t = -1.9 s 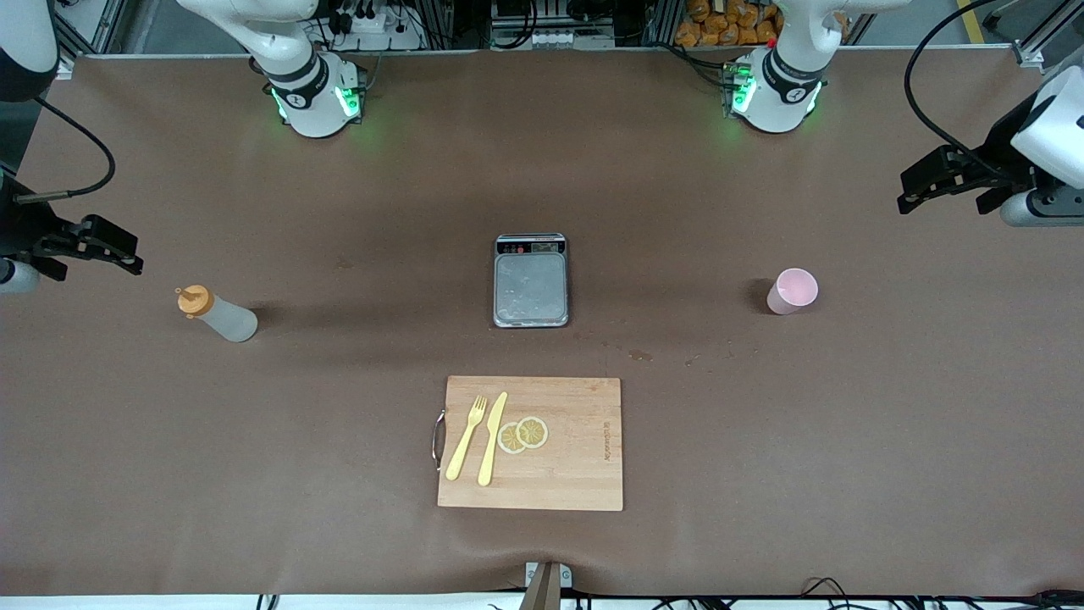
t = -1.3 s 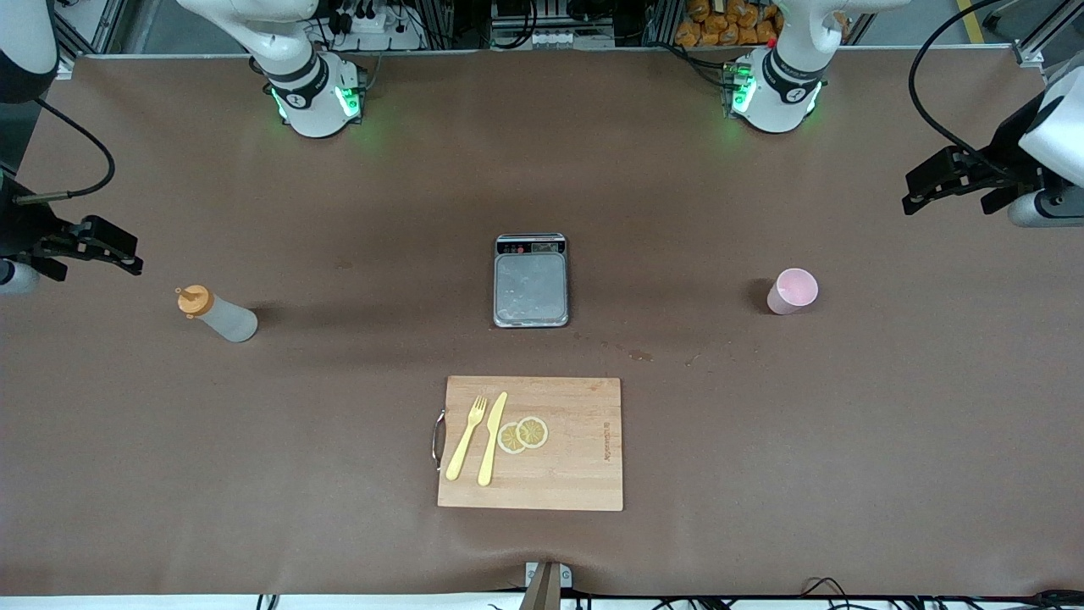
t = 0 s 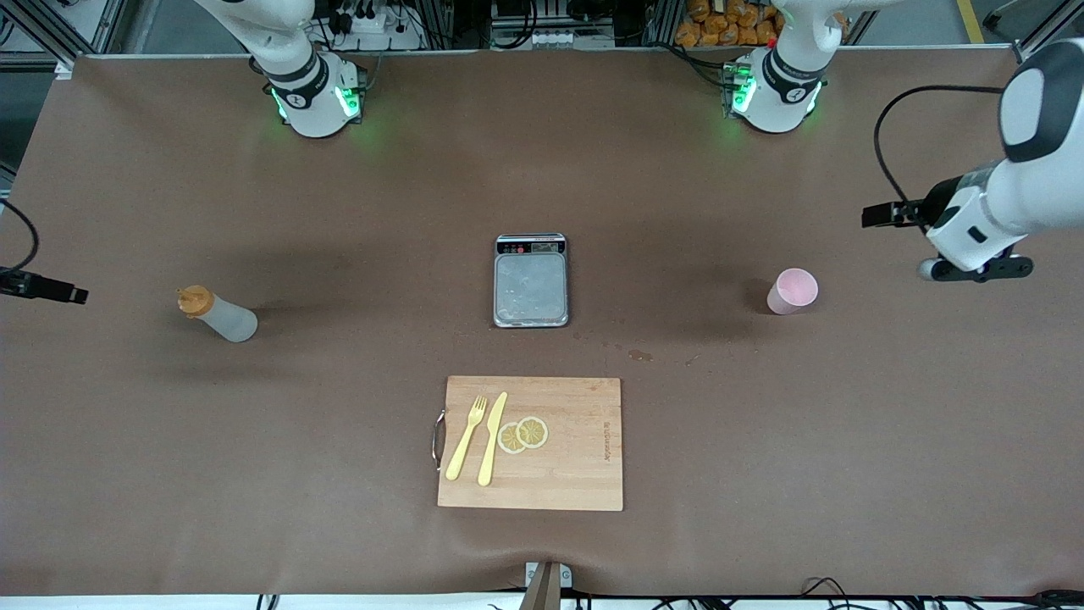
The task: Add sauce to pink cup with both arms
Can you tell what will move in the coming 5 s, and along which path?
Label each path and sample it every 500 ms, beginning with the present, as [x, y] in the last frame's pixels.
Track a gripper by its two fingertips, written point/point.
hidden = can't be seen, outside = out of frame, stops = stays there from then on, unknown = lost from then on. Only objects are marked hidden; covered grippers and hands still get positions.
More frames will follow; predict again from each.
pink cup: [793, 291] [793, 291] [793, 291] [793, 291] [793, 291] [793, 291] [793, 291] [794, 290] [790, 294] [772, 307] [705, 305]
robot's left gripper: [866, 221]/[922, 218] [822, 258]/[871, 256] [833, 270]/[880, 266] [823, 273]/[869, 269] [819, 277]/[864, 273] [811, 282]/[856, 277] [800, 287]/[844, 281] [800, 286]/[822, 283] [804, 294]/[806, 293] [787, 307]/[789, 307] [727, 304]/[729, 304]
robot's right gripper: [31, 287]/[84, 297] [46, 268]/[78, 295] [88, 267]/[102, 303] [130, 271]/[133, 314] [166, 279]/[165, 323] [193, 287]/[191, 330] [204, 292]/[201, 335] [218, 295]/[214, 338] [231, 299]/[227, 335] [235, 305]/[232, 328] [235, 307]/[233, 328]

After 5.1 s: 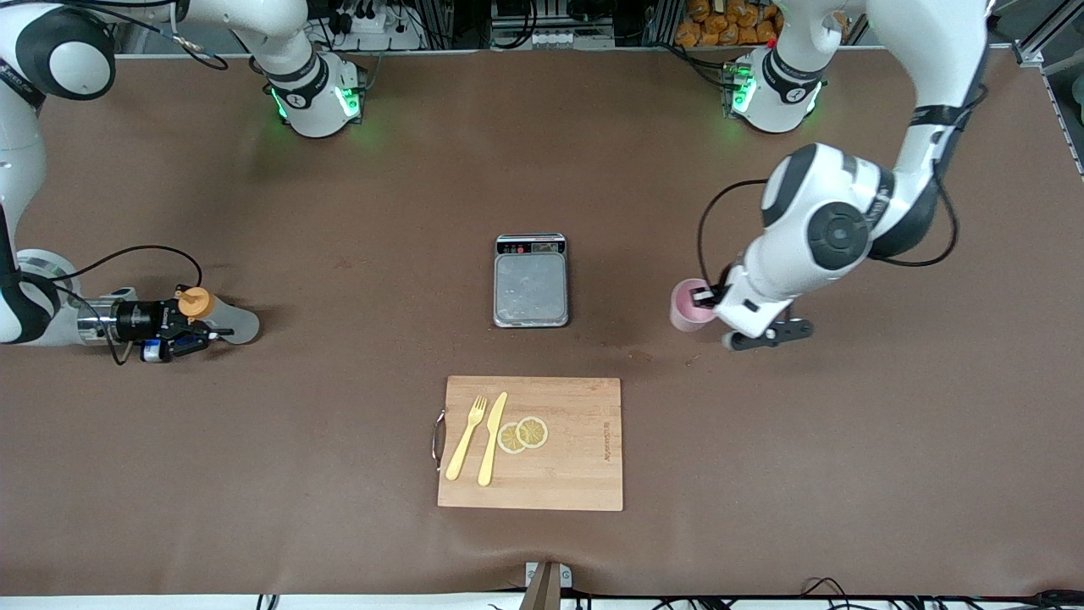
pink cup: [693, 305] [591, 290] [566, 286] [542, 282] [518, 278] stops
sauce bottle with orange cap: [220, 317] [212, 330] [223, 332] [235, 334] [246, 335] [285, 332] [326, 327] [375, 311] [415, 295] [424, 284] [420, 281]
robot's left gripper: [710, 303]/[712, 303] [611, 288]/[613, 287] [546, 270]/[548, 269] [532, 270]/[534, 269] [523, 275]/[542, 269] [511, 285]/[555, 270] [554, 285]/[605, 272] [648, 299]/[704, 291] [721, 280]/[781, 275] [801, 249]/[866, 251] [847, 203]/[919, 209]
robot's right gripper: [234, 308]/[232, 330] [225, 321]/[224, 344] [224, 327]/[225, 354] [243, 324]/[247, 352] [255, 321]/[259, 351] [286, 322]/[291, 351] [323, 315]/[327, 344] [363, 299]/[367, 326] [387, 284]/[389, 310] [391, 269]/[393, 295] [380, 264]/[381, 287]

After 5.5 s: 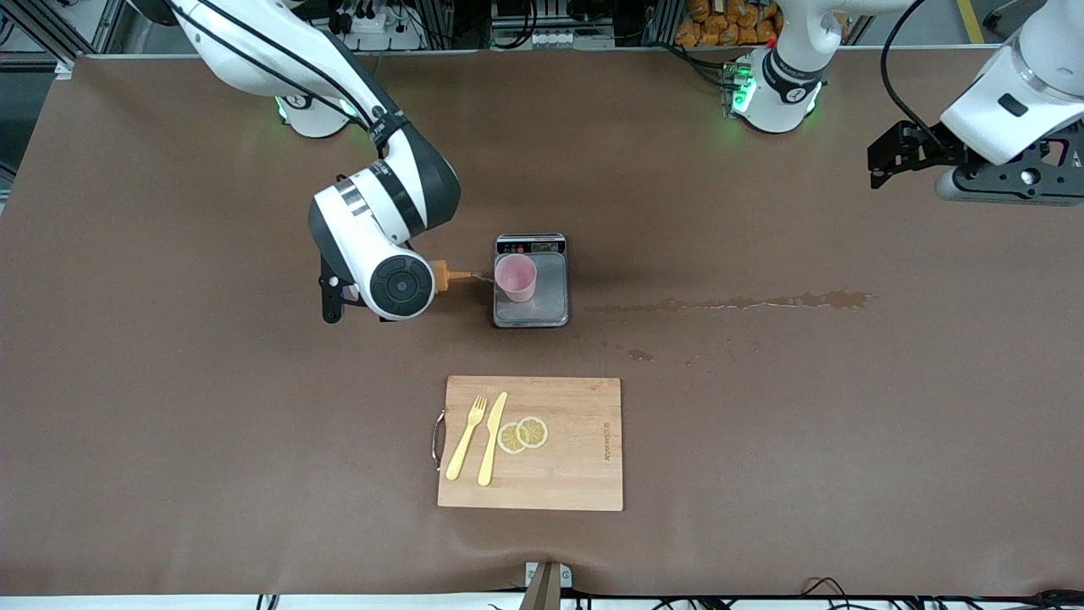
sauce bottle with orange cap: [417, 278] [400, 286] [338, 291] [286, 291] [261, 297] [243, 304] stops
robot's right gripper: [382, 264]/[383, 287] [370, 272]/[372, 298] [320, 278]/[326, 306] [283, 277]/[291, 308] [245, 279]/[254, 309] [226, 293]/[232, 321] [236, 297]/[239, 322] stops

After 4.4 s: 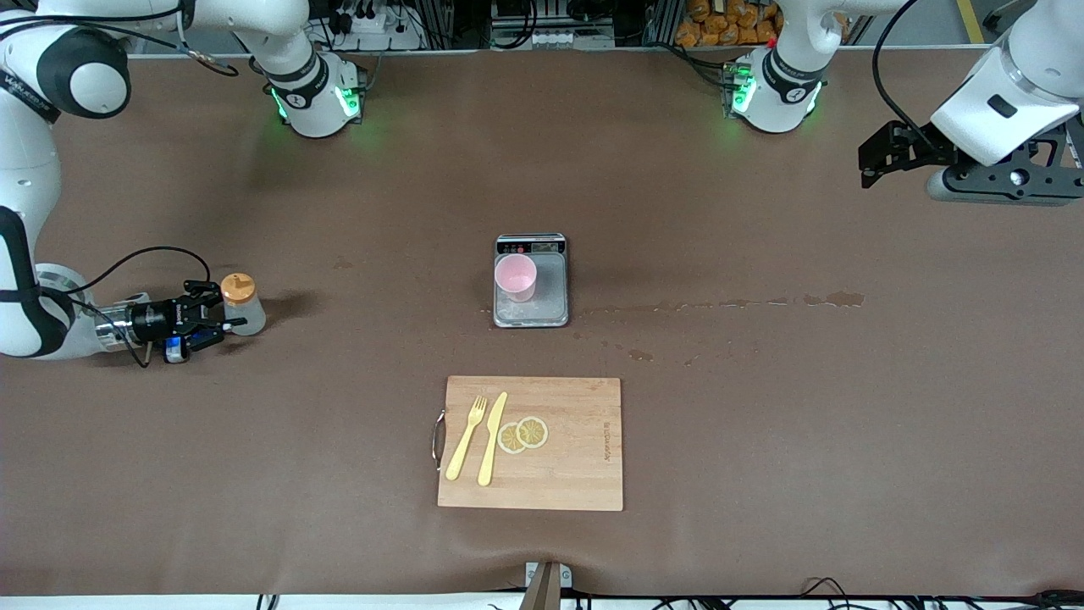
robot's right gripper: [243, 295]/[245, 319] [241, 294]/[243, 320] [237, 299]/[239, 326] [204, 302]/[209, 342] [167, 308]/[181, 347] [146, 307]/[171, 344] [194, 288]/[243, 316] [165, 282]/[221, 295] [161, 273]/[220, 276] [152, 291]/[214, 290] [112, 282]/[179, 280]

